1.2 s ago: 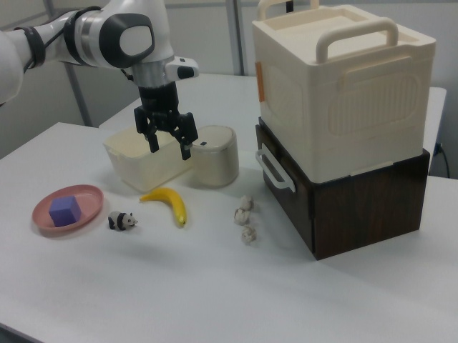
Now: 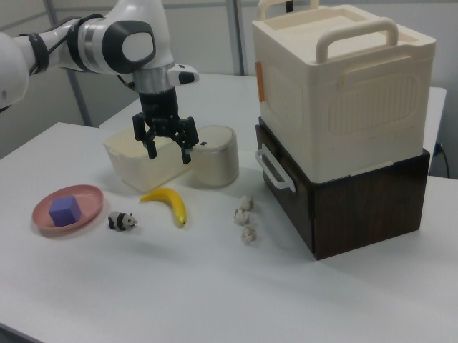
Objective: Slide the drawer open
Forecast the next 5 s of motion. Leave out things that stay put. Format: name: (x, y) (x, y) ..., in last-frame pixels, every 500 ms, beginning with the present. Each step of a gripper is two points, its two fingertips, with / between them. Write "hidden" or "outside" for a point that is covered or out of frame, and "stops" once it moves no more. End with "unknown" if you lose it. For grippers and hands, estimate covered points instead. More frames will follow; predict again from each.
wooden drawer with white handle: (283, 171) (283, 171) (283, 171) (283, 171) (283, 171) (283, 171) (283, 171) (283, 171) (282, 172) (277, 176) (272, 179)
gripper: (187, 163)/(155, 158) (183, 166)/(158, 163) (174, 167)/(165, 166) (171, 160)/(166, 160) (191, 150)/(185, 149) (234, 137)/(216, 142) (267, 150)/(250, 158) (272, 160)/(255, 167) (271, 172)/(256, 179) (262, 173)/(250, 179) (233, 176)/(222, 183)

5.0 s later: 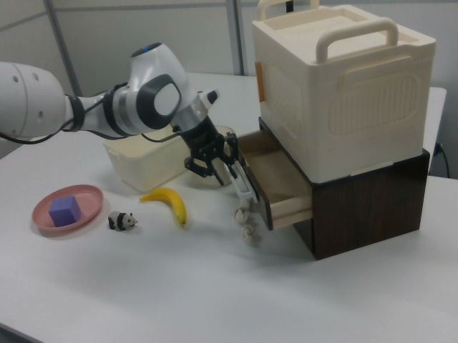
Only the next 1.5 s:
gripper: (236, 177)/(225, 183) (202, 170)/(189, 177) (157, 154)/(132, 155) (150, 151)/(120, 146)

